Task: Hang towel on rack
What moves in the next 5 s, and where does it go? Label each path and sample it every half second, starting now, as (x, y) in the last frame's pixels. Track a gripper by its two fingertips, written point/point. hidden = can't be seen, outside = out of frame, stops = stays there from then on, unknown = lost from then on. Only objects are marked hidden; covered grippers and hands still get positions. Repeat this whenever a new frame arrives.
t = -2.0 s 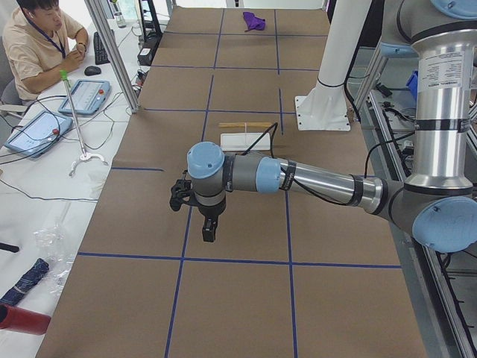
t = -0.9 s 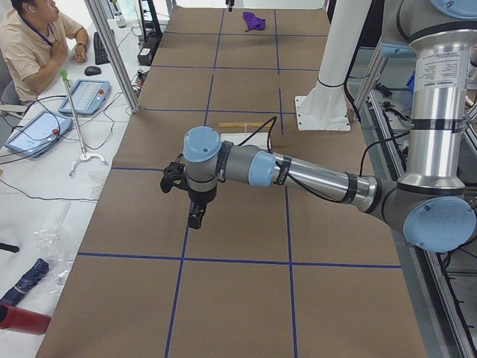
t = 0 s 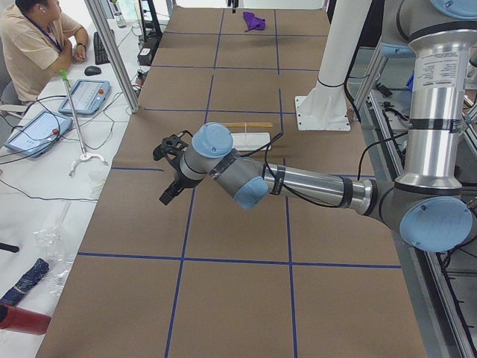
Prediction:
purple towel: (254, 22) (254, 22) (254, 22) (254, 22) (254, 22) (254, 22) (252, 23) (249, 25) (236, 38) (222, 52) (222, 65)
robot's left gripper: (166, 200)/(185, 181) (164, 195)/(184, 178) (164, 192)/(184, 176) (164, 191)/(184, 175) (163, 191)/(184, 174) (163, 190)/(184, 174) (163, 191)/(184, 174) (163, 191)/(184, 175) (167, 186)/(188, 171) (176, 164)/(192, 148) (193, 123)/(198, 104)
robot's right gripper: (234, 14)/(230, 7) (251, 17)/(246, 10) (260, 23)/(254, 17) (263, 26)/(257, 20) (265, 29)/(259, 24) (262, 28)/(260, 27) (257, 25)/(256, 25) (247, 20)/(247, 20) (230, 19)/(230, 19) (221, 39)/(221, 39) (218, 53)/(217, 53)

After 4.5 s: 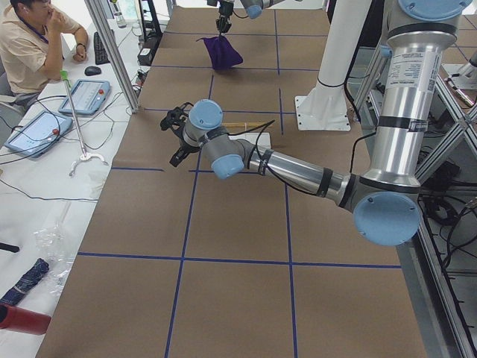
purple towel: (221, 53) (222, 66) (223, 80) (224, 82) (227, 80) (230, 78) (234, 78) (235, 79) (235, 79) (235, 79) (233, 87)
robot's left gripper: (177, 162)/(193, 145) (195, 120)/(199, 101) (214, 89)/(212, 76) (222, 76)/(219, 65) (224, 71)/(221, 61) (223, 70)/(221, 60) (223, 70)/(220, 60) (223, 70)/(220, 60) (226, 70)/(224, 61) (227, 65)/(226, 63) (227, 64)/(226, 64)
robot's right gripper: (221, 41)/(220, 40) (218, 53)/(217, 53) (221, 58)/(220, 58) (225, 59)/(225, 59) (227, 57)/(227, 57) (231, 56)/(230, 56) (234, 56)/(233, 56) (236, 57)/(235, 57) stops

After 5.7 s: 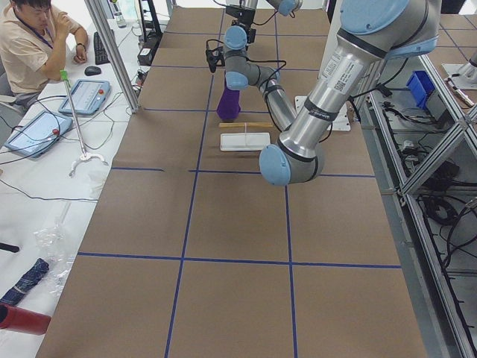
purple towel: (230, 98) (235, 115) (240, 124) (245, 131) (246, 133) stops
robot's left gripper: (229, 72)/(229, 71) (235, 96)/(235, 95) (242, 131)/(242, 131) (246, 151)/(247, 150) (237, 167)/(243, 155) (214, 203)/(226, 186) (214, 241)/(223, 218) (224, 261)/(230, 235) (221, 262)/(227, 236) (221, 265)/(226, 239) (217, 265)/(223, 239)
robot's right gripper: (244, 51)/(233, 45) (227, 39)/(219, 32) (222, 25)/(215, 18) (227, 18)/(221, 10) (228, 13)/(224, 4) (234, 10)/(232, 3) (238, 8)/(237, 1) stops

